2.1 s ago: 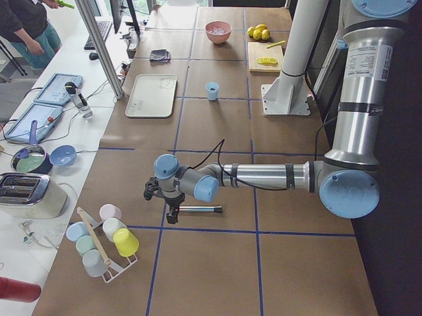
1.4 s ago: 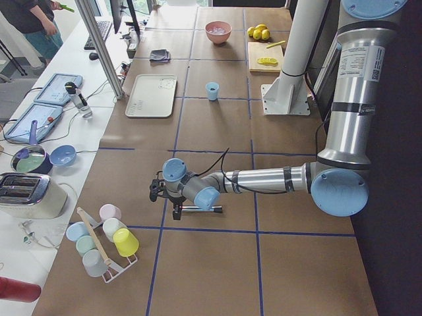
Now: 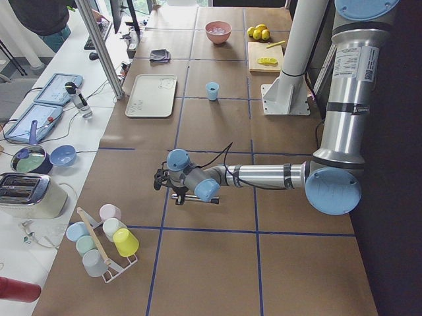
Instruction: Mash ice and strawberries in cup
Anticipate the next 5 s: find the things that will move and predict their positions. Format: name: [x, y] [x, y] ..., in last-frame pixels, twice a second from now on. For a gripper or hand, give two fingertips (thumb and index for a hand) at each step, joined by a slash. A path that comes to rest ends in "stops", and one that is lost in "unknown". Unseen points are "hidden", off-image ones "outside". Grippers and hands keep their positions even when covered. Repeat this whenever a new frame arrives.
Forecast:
steel muddler with black tip: [195, 198] hidden hidden hidden hidden hidden [207, 66] [210, 71] [212, 74] [208, 64] [202, 77]
human hand on the left: outside outside outside outside outside outside [50, 50]/[50, 55] [47, 50]/[48, 54] [45, 49]/[46, 54] [45, 47]/[47, 52] [42, 35]/[44, 40]
robot's left gripper: [183, 202]/[184, 196] [169, 150]/[172, 146] [165, 104]/[170, 101] [179, 76]/[184, 75] [189, 55]/[194, 54] [200, 50]/[205, 49] [205, 55]/[209, 54] [207, 63]/[212, 62] [210, 65]/[214, 64] [204, 52]/[208, 51] [197, 44]/[202, 42]

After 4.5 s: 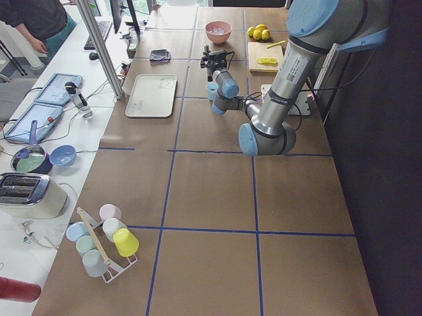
steel muddler with black tip: [208, 63] [202, 77] [196, 90] [191, 108] [193, 144] [194, 179] [195, 202] [196, 207] [197, 213] stops
human hand on the left: [45, 48]/[47, 53] [43, 36]/[44, 41] [40, 24]/[41, 29] [36, 15]/[37, 21] [30, 23]/[31, 28] [25, 31]/[25, 36] [23, 36]/[22, 41] [26, 37]/[26, 41] [30, 37]/[29, 42] stops
robot's left gripper: [204, 53]/[209, 52] [197, 44]/[202, 42] [188, 64]/[192, 62] [177, 102]/[180, 100] [174, 151]/[176, 147] [181, 190]/[182, 185] [181, 209]/[182, 203] [183, 215]/[184, 209] [184, 215]/[187, 198] [184, 213]/[188, 193] [187, 232]/[192, 208]

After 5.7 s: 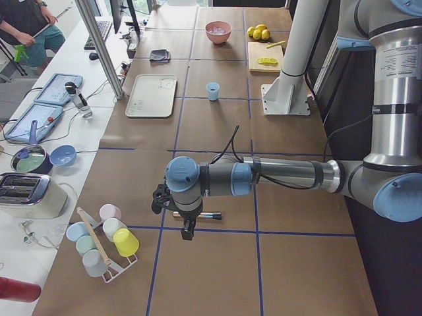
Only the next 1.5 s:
human hand on the left: [33, 39]/[32, 43] [29, 42]/[29, 46] [24, 44]/[24, 48] [17, 44]/[18, 49]

